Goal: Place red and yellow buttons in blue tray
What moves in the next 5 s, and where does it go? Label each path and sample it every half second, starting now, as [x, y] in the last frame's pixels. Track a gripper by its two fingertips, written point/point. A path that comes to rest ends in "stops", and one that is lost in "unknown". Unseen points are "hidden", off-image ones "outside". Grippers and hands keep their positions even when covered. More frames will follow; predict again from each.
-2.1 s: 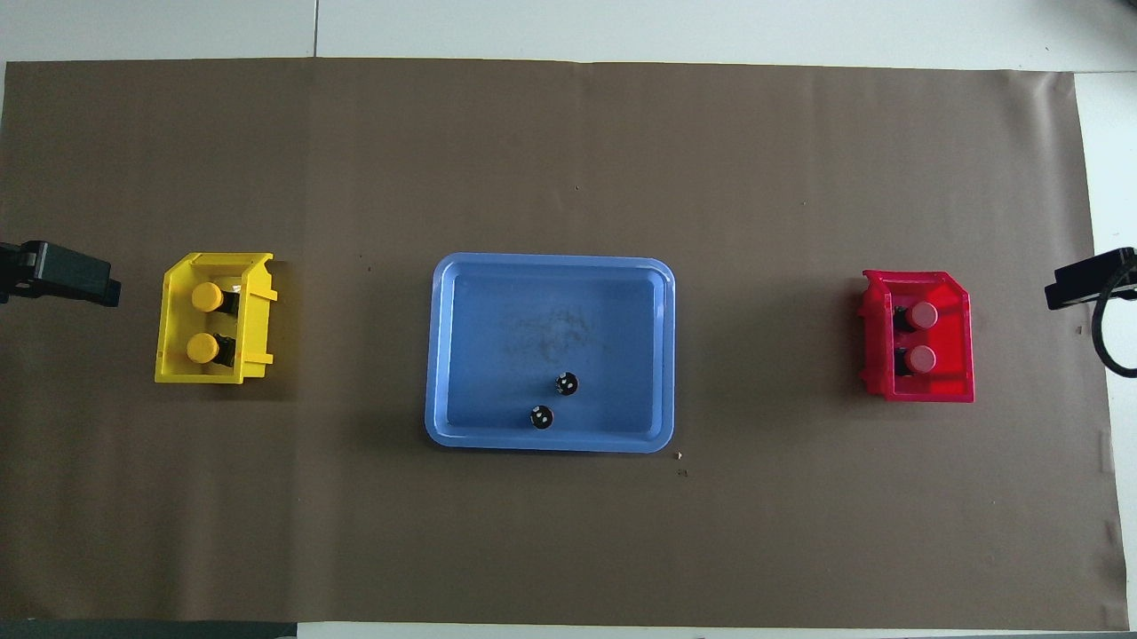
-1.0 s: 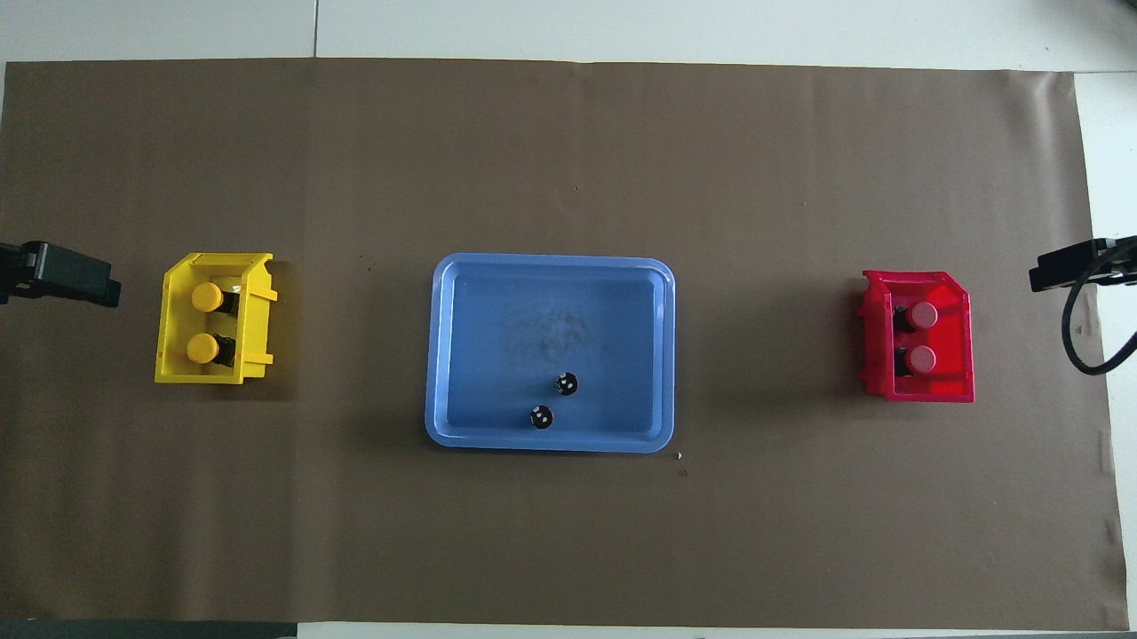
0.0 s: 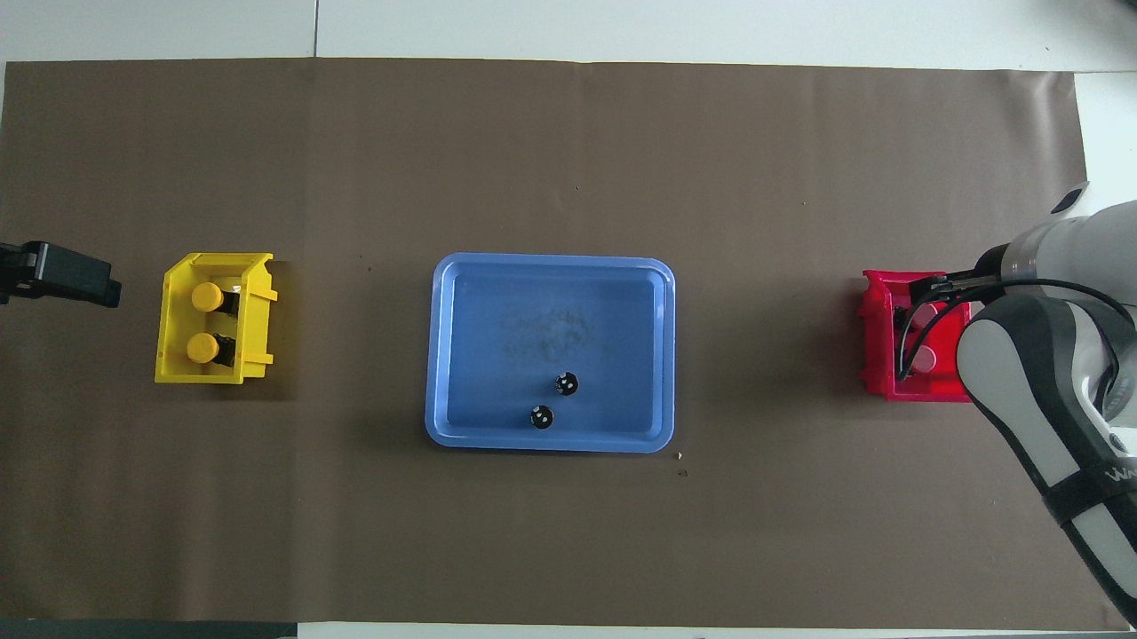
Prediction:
red push button: [918, 316] [918, 316] [918, 316] [925, 313] [935, 309] hidden hidden hidden hidden [574, 327] [574, 327]
yellow push button: [213, 298] [213, 298] [213, 298] [213, 298] [213, 298] [213, 298] [213, 298] [213, 298] [206, 276] [302, 270] [451, 302]
robot's left gripper: [105, 293]/[1, 291] [105, 293]/[1, 291] [98, 291]/outside [105, 269]/[10, 273] [179, 268]/[121, 271] [213, 277]/[162, 281] [223, 287]/[174, 291] [217, 294]/[189, 296] [188, 269]/[158, 272] [338, 253]/[306, 263] [489, 302]/[461, 314]
robot's right gripper: [965, 289]/[916, 294] [949, 300]/[903, 305] [939, 310]/[897, 314] [932, 316]/[904, 319] [980, 265]/[946, 271] [682, 269]/[649, 267] [600, 308]/[569, 306] [594, 328]/[563, 326] [666, 277]/[596, 272] [921, 281]/[842, 286] [1006, 314]/[931, 320]

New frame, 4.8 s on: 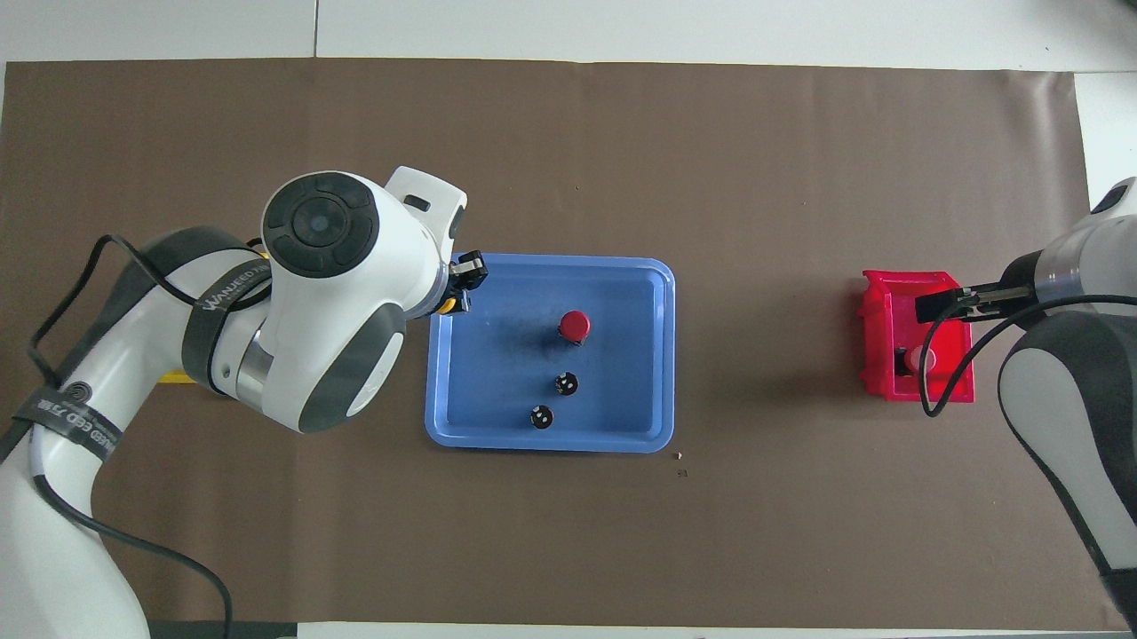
red push button: [917, 360] [917, 360] [917, 360] [917, 360] [917, 360] [917, 360] [938, 341] [830, 293] hidden hidden [638, 304]
yellow push button: [451, 302] hidden hidden [513, 327] stops
robot's left gripper: [451, 287]/[422, 299] [504, 311]/[477, 322] [521, 318]/[495, 329] [530, 309]/[480, 331] [399, 270]/[320, 279] [151, 265]/[58, 260] [190, 292]/[119, 293] [205, 305]/[156, 306] [216, 325]/[169, 327] [219, 337]/[173, 340] [215, 334]/[186, 337]
robot's right gripper: [1001, 304]/[922, 312] [988, 323]/[921, 330] [959, 327]/[910, 333] [947, 336]/[900, 342] [944, 340]/[897, 347] [935, 351]/[897, 357] [947, 342]/[918, 349] [910, 262]/[875, 268] [666, 281]/[635, 281] [655, 293]/[627, 293] [678, 282]/[630, 282]

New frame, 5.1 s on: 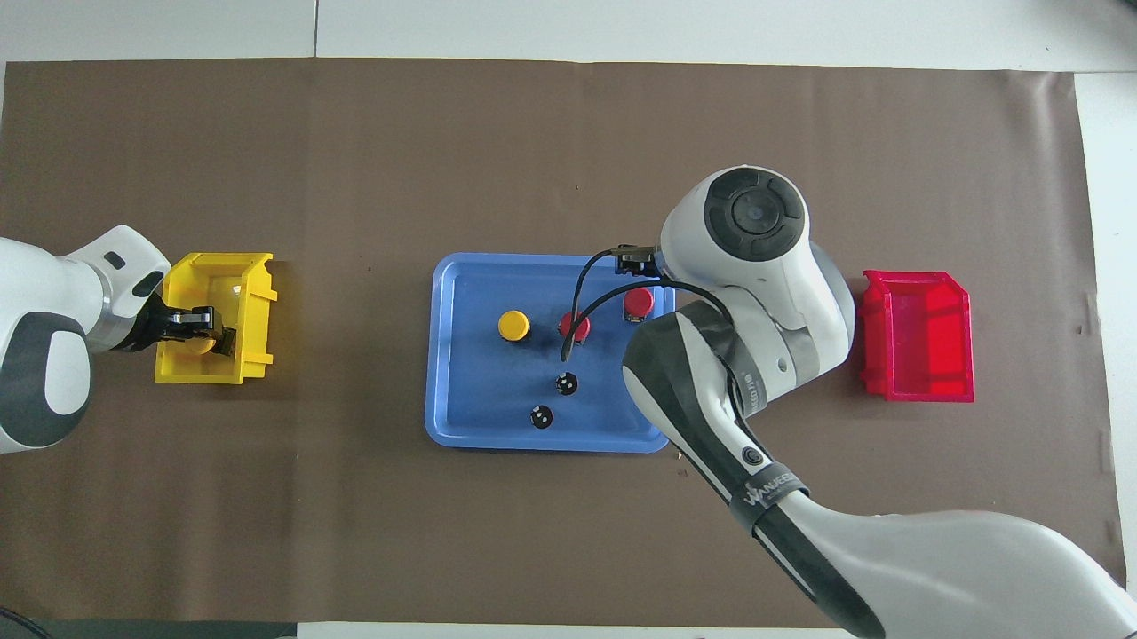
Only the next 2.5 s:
yellow push button: [208, 341] [203, 261] [411, 298] [455, 337] stops
robot's left gripper: [214, 330]/[185, 333] [195, 247]/[163, 251] [426, 280]/[396, 288] [462, 324]/[435, 332] [470, 298]/[408, 315] [329, 243]/[245, 252]
robot's right gripper: [693, 272]/[638, 270] [976, 247]/[880, 236] outside/[1099, 286] outside/[1086, 300] outside/[1071, 301] outside/[1062, 303]

